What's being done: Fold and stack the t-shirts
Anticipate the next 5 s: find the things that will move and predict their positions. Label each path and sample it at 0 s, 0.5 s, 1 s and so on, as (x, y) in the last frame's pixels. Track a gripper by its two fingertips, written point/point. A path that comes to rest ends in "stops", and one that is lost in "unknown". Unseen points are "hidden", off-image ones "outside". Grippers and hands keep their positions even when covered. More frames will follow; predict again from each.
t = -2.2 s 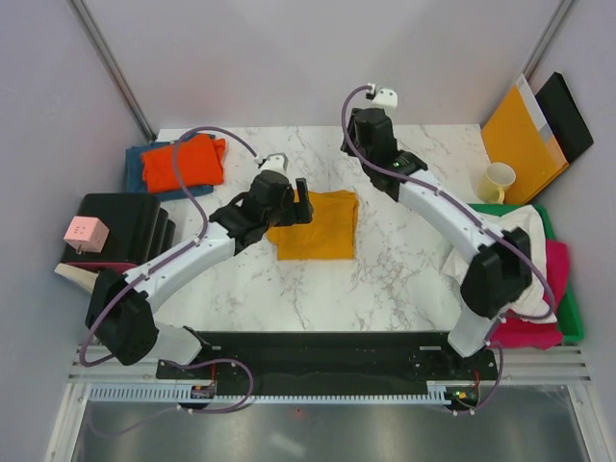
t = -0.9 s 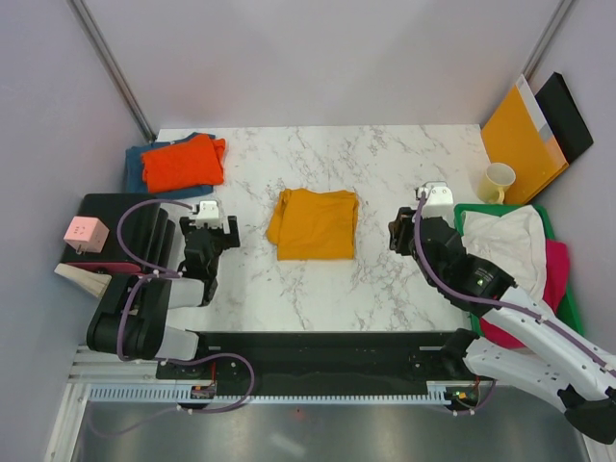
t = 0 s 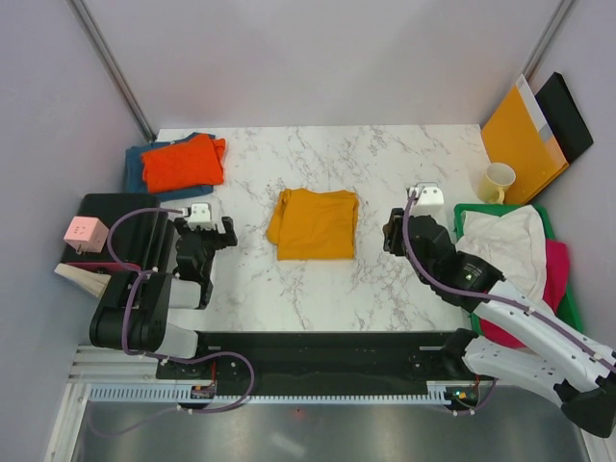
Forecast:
folded yellow t-shirt: (314, 224) (314, 224) (314, 224) (314, 224) (314, 224) (314, 224) (314, 224) (316, 225) (317, 227) (311, 220) (301, 197)
robot's left gripper: (200, 219)/(231, 218) (203, 219)/(233, 219) (203, 219)/(233, 219) (225, 163)/(253, 167) (256, 216)/(276, 215) (262, 219)/(282, 218) (271, 225)/(292, 223) (283, 229)/(297, 228) (291, 234)/(291, 234) (286, 227)/(286, 227) (283, 187)/(283, 187)
robot's right gripper: (384, 227)/(398, 226) (376, 228)/(390, 227) (372, 198)/(385, 200) (364, 209)/(377, 210) (336, 221)/(347, 220) (324, 224)/(333, 223) (327, 223)/(336, 223) (326, 223)/(336, 223) (327, 224)/(336, 224) (317, 199)/(330, 200) (334, 195)/(347, 197)

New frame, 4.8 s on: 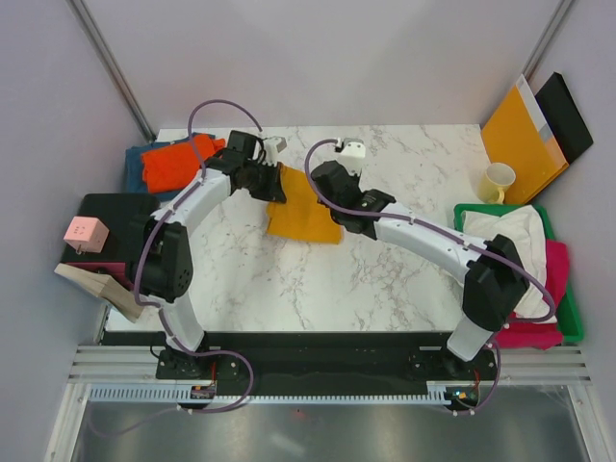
folded yellow t-shirt: (304, 205) (294, 180) (265, 142) (251, 150) (237, 157) (214, 156) (198, 156) (191, 158) (181, 148) (180, 153) (181, 159)
robot's left gripper: (284, 200)/(284, 200) (280, 173)/(280, 173) (250, 134)/(250, 134) (233, 138)/(233, 138) (226, 140)/(226, 140) (177, 135)/(177, 135) (170, 151)/(170, 151) (156, 158)/(156, 158) (146, 132)/(146, 132) (147, 150)/(147, 150) (130, 160)/(159, 169)
robot's right gripper: (328, 187)/(341, 189) (342, 203)/(355, 204) (347, 213)/(361, 214) (343, 210)/(356, 211) (344, 216)/(357, 217) (343, 219)/(355, 220) (343, 220)/(355, 222) (342, 223)/(355, 224) stops

